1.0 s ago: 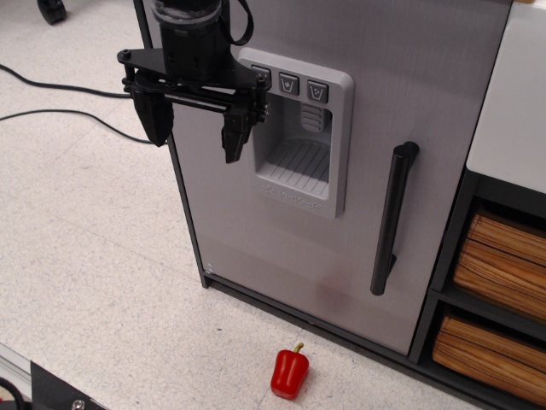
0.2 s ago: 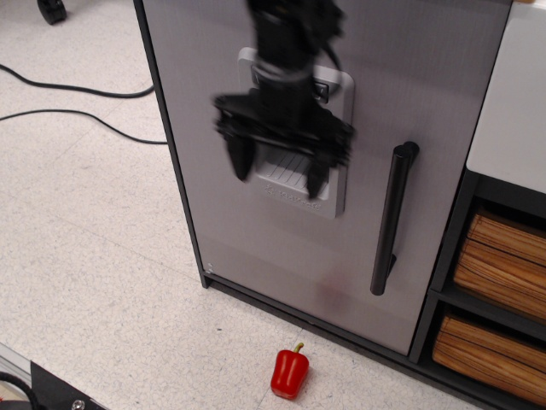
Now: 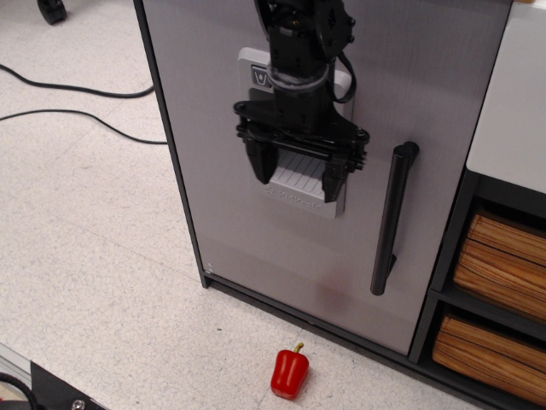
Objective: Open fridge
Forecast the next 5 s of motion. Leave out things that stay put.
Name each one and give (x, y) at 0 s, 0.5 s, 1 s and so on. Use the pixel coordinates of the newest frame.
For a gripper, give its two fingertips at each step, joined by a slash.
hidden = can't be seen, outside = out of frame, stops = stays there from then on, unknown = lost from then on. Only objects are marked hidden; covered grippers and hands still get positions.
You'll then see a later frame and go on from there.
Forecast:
grey toy fridge door: (317, 149) (317, 149) (317, 149) (317, 149) (313, 156) (302, 169) (296, 174) stops
black robot gripper: (264, 183)/(329, 202) (324, 183)/(388, 202) (363, 184)/(427, 204) (378, 189)/(411, 198) (369, 203)/(397, 211) (328, 229)/(361, 241) (254, 235)/(320, 261) (352, 259)/(426, 290) (465, 287)/(544, 319) (476, 248)/(541, 275) (440, 237)/(515, 264)

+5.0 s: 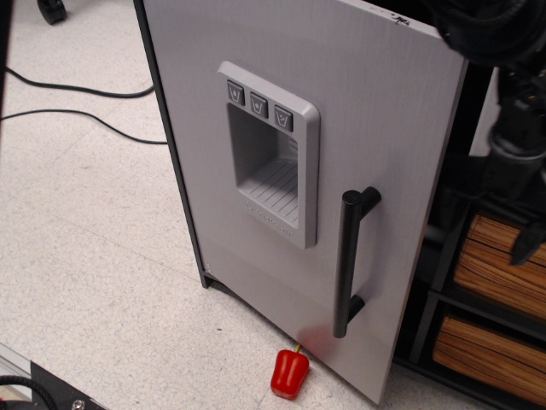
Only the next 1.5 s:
grey toy fridge door: (296, 174) (264, 196) (218, 220) (165, 232)
black robot gripper: (440, 237)/(515, 264) (367, 257)/(435, 287) (263, 272)/(321, 308) (192, 258)/(246, 299)

